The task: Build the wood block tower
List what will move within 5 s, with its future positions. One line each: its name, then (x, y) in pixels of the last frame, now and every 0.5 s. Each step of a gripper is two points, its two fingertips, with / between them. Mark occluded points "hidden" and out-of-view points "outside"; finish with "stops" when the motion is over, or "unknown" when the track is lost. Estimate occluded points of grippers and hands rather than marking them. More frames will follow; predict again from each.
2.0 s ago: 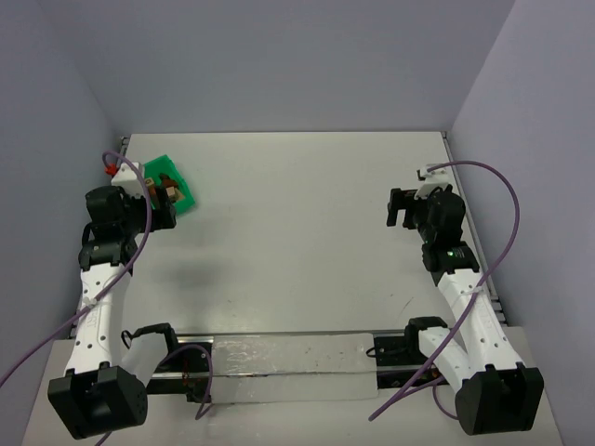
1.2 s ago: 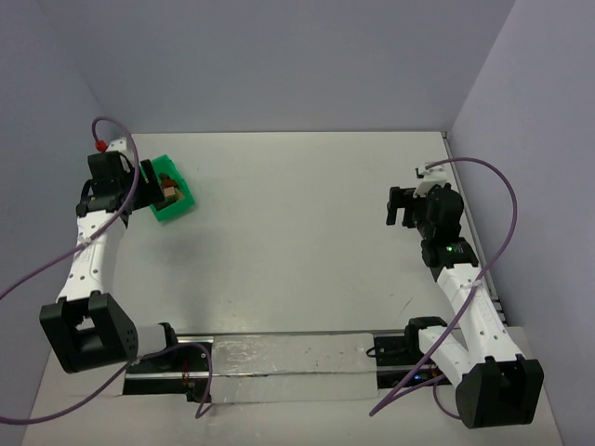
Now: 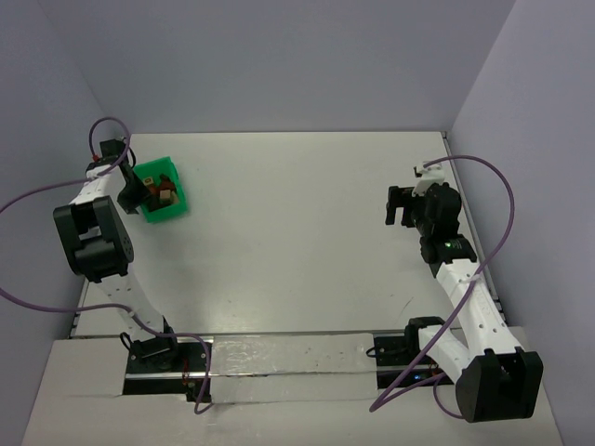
green plastic bin: (160, 190) (156, 183) (157, 183) (167, 188) (183, 194) (222, 204) (244, 221) (256, 227) (257, 224) (263, 208) (253, 220)
long light wood block: (168, 197) (165, 189) (165, 189) (174, 196) (180, 201) hidden hidden hidden hidden hidden hidden
light wood cube: (148, 182) (141, 177) (142, 177) hidden hidden hidden hidden hidden hidden (268, 273) (268, 273)
light wood cube: (165, 196) (162, 189) (162, 189) (171, 194) (178, 198) hidden hidden hidden hidden hidden hidden
dark brown cube: (164, 177) (156, 173) (156, 173) (167, 177) (175, 179) hidden hidden hidden hidden (281, 196) (281, 203)
red-brown wedge block: (167, 186) (161, 180) (161, 180) (170, 185) (177, 188) hidden hidden hidden hidden (283, 275) (283, 275)
dark brown arch block: (159, 203) (155, 196) (155, 196) (162, 203) (167, 207) hidden hidden hidden hidden (285, 264) (285, 264)
robot's left gripper: (138, 212)/(147, 206) (138, 198)/(141, 197) (138, 201)/(144, 198) (140, 196)/(141, 195) (178, 189)/(179, 189) (209, 205)/(210, 206) (237, 215)/(237, 216) (252, 222)/(251, 223) (252, 216)/(252, 216) (234, 205)/(234, 206) (238, 229)/(238, 230)

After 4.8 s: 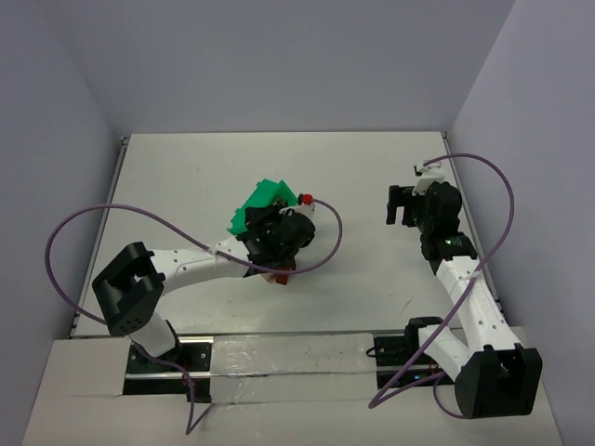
green plastic bin: (263, 209) (242, 232) (250, 230) (256, 226) (253, 223) (251, 210) (244, 195) (254, 135) (172, 164) (147, 165) (144, 167)
dark brown cube: (281, 203) hidden hidden hidden hidden (303, 242) stops
robot's left gripper: (249, 209)/(250, 210) (233, 225)/(233, 226) (250, 221)/(250, 222) (260, 217)/(259, 218) (253, 216)/(252, 217) (258, 209)/(258, 210) (244, 191)/(244, 192) (228, 137)/(230, 138) (150, 170)/(152, 171) (125, 172)/(126, 172) (129, 173)/(130, 173)

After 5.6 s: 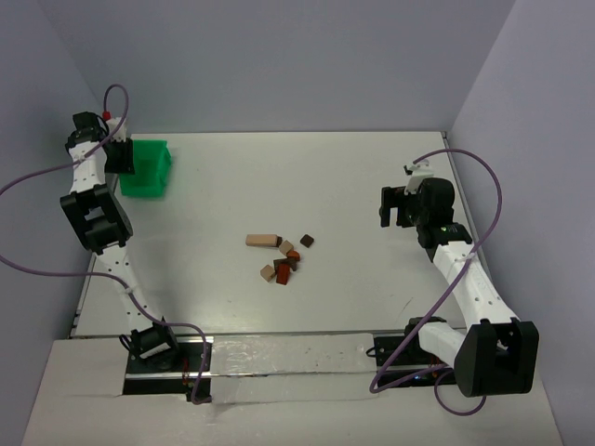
long light wood block: (261, 240) (261, 240) (261, 240) (261, 240) (261, 240) (261, 240) (260, 237) (255, 237) (260, 236) (280, 243) (289, 246)
light wood cube: (285, 247) (285, 247) (285, 247) (285, 247) (285, 247) (285, 247) (285, 247) (285, 247) (285, 247) (298, 256) (306, 262)
dark brown cube: (277, 241) (277, 241) (277, 241) (277, 241) (277, 241) (277, 241) (276, 241) (275, 241) (275, 241) (291, 247) (302, 252)
orange half-round block: (293, 256) (293, 256) (293, 256) (293, 256) (293, 256) (293, 256) (293, 256) (293, 256) (293, 256) (300, 266) (305, 272)
robot's left gripper: (124, 172)/(134, 172) (98, 134)/(125, 136) (217, 193)/(230, 207) (254, 228)/(258, 246) (258, 223)/(259, 243) (266, 228)/(265, 249) (267, 231)/(267, 240) (263, 229)/(266, 237) (257, 231)/(265, 234) (280, 235)/(288, 238) (289, 242)/(298, 244)

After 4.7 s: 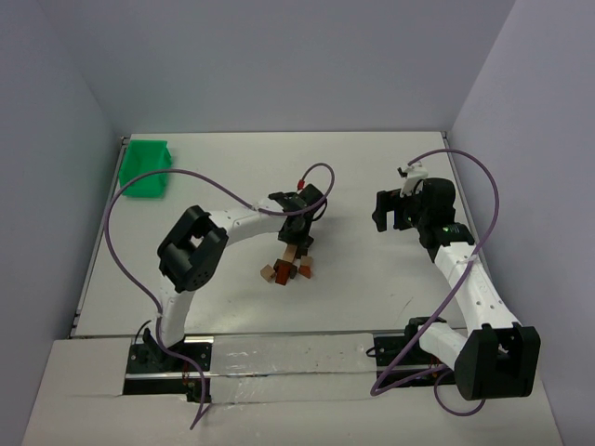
long light wood block: (291, 249) (287, 244) (277, 238) (279, 235) (280, 234) (280, 233) (280, 233) (280, 233) hidden hidden hidden
robot's left gripper: (290, 243)/(298, 245) (282, 238)/(290, 239) (273, 233)/(281, 232) (274, 230)/(283, 230) (269, 227)/(292, 227) (264, 223)/(288, 226) (222, 188)/(249, 194) (212, 202)/(231, 208) (208, 204)/(227, 208) (195, 201)/(212, 199) (194, 200)/(211, 198)
robot's right gripper: (373, 215)/(402, 208) (373, 216)/(402, 209) (373, 217)/(401, 211) (373, 217)/(401, 211) (372, 217)/(400, 211) (368, 218)/(395, 210) (332, 240)/(354, 219) (302, 257)/(317, 234) (269, 271)/(280, 250) (260, 280)/(270, 262) (261, 282)/(270, 266)

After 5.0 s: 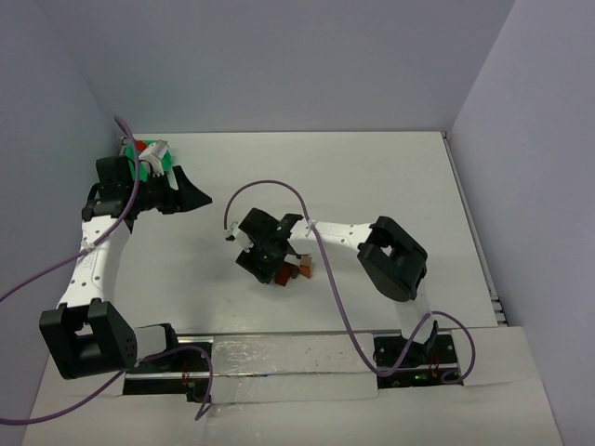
light wood cube: hidden (269, 275) hidden (280, 219) (279, 227) stops
robot's left gripper: (194, 200)/(211, 198) (192, 199)/(209, 197) (177, 198)/(199, 188) (162, 198)/(186, 184) stops
robot's right gripper: (261, 282)/(270, 266) (264, 277)/(269, 269) (254, 227)/(265, 222) (275, 216)/(286, 215) (274, 225)/(284, 224) (274, 224)/(284, 223) (274, 222)/(284, 222) (276, 223)/(286, 223) (276, 223)/(286, 223) (275, 223)/(285, 223) (264, 224)/(292, 225)

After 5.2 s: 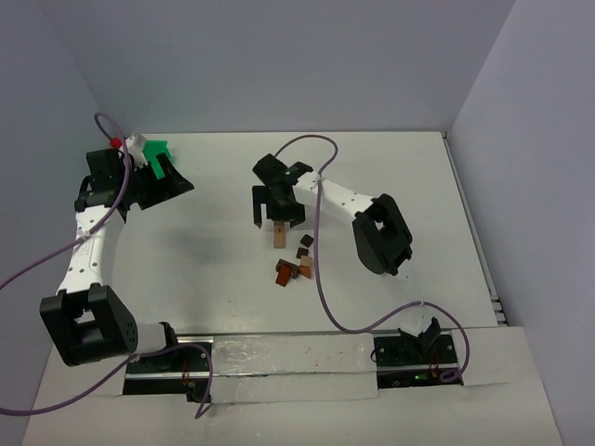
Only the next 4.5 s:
light wood cube: (306, 262) (306, 262) (306, 262) (307, 262) (311, 263) (312, 263) (295, 244) (286, 240) (281, 241) (278, 238)
robot's right gripper: (261, 227)/(290, 226) (270, 231)/(295, 216) (303, 253)/(318, 247) (299, 257)/(318, 255) (302, 261)/(319, 260) (306, 262)/(317, 261) (288, 243)/(299, 241) (277, 236)/(288, 235) stops

